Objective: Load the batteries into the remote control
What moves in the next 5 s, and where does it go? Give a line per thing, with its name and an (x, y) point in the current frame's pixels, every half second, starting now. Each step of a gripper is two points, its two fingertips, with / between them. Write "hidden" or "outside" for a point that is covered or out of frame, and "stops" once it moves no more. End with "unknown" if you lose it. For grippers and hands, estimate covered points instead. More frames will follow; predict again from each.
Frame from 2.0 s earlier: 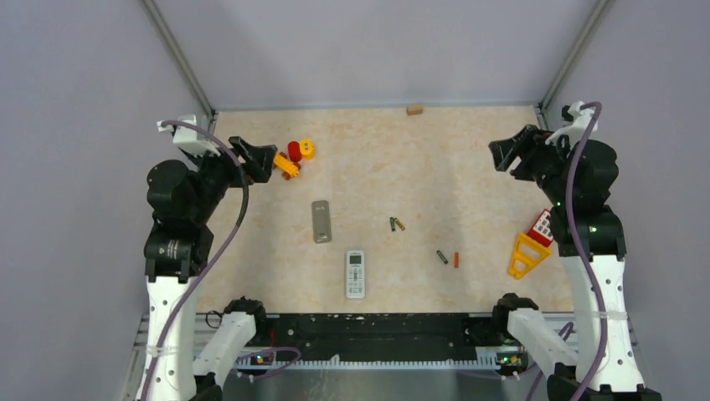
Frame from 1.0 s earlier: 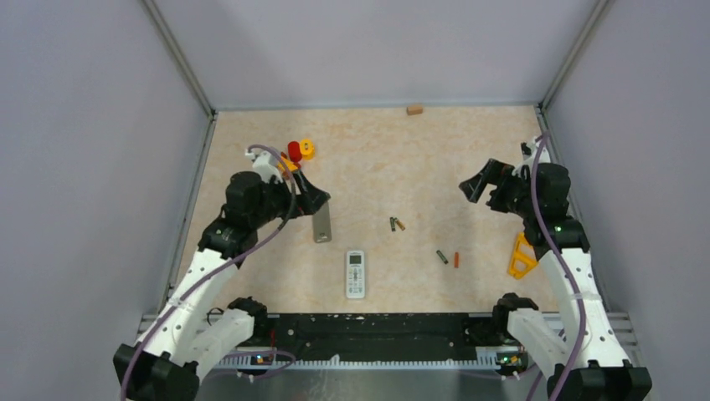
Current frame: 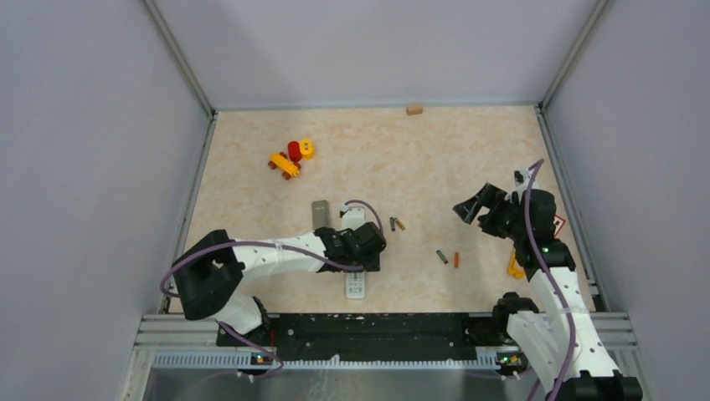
white remote control: (355, 274) (356, 274) (368, 214) (397, 176) (411, 165) (402, 158) (387, 180) (375, 198) (374, 203) (372, 206) (364, 217)
robot's left gripper: (346, 264)/(373, 263) (350, 264)/(366, 263) (361, 204)/(377, 203) (400, 163)/(410, 162) (416, 153)/(421, 150) (392, 153)/(408, 150) (367, 169)/(391, 168) (370, 185)/(383, 184) (371, 199)/(377, 198) (365, 199)/(375, 196) (364, 206)/(369, 204)
robot's right gripper: (456, 207)/(478, 217) (456, 211)/(478, 221) (445, 207)/(463, 214) (418, 192)/(427, 190) (401, 184)/(402, 181) (392, 178)/(396, 174) (383, 204)/(392, 194) (378, 218)/(386, 205) (378, 219)/(386, 205) (378, 220)/(385, 205) (375, 223)/(391, 200)

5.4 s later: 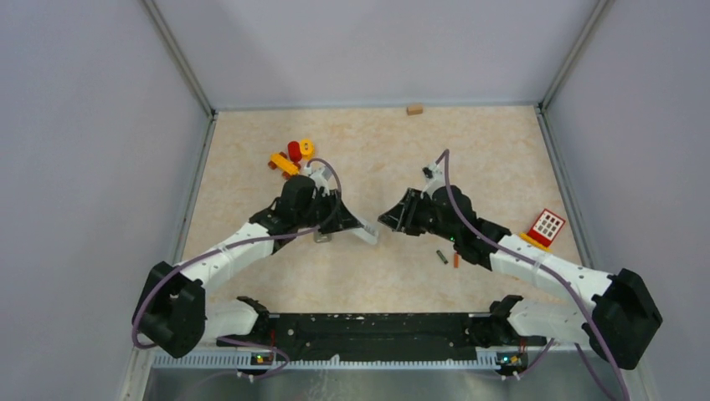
robot's right gripper: (380, 218)/(386, 219) (375, 229)/(382, 233) (371, 230)/(378, 235) (368, 236)/(373, 240) (365, 234)/(369, 238) (365, 234)/(371, 238) (367, 235)/(375, 239) (367, 235)/(372, 238) (366, 233)/(369, 237) (366, 230)/(368, 233) (359, 216)/(360, 218)

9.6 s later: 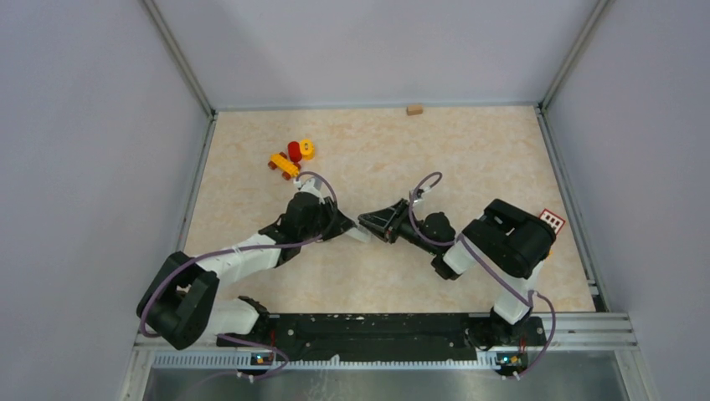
robot's right gripper: (360, 215)/(360, 219) (366, 226)/(370, 233) (363, 225)/(368, 231) (364, 228)/(369, 233) (362, 226)/(366, 231) (362, 224)/(365, 229) (359, 220)/(361, 225) (365, 227)/(369, 234) (363, 226)/(368, 233) (362, 223)/(365, 230) (360, 218)/(361, 225)

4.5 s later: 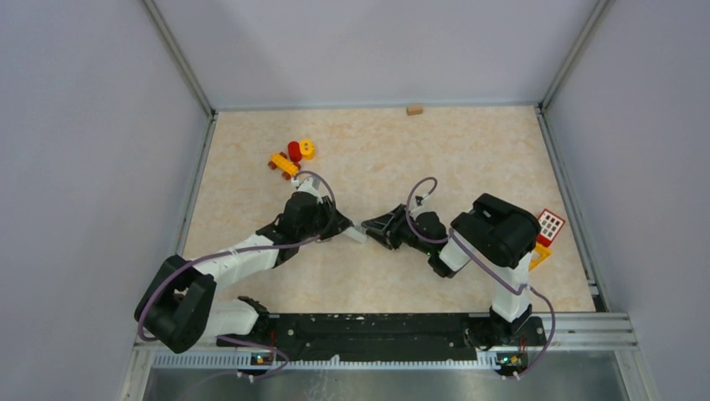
robot's left gripper: (346, 227)/(351, 225) (347, 226)/(352, 224) (346, 228)/(351, 227) (337, 243)/(350, 239) (345, 235)/(348, 234) stops

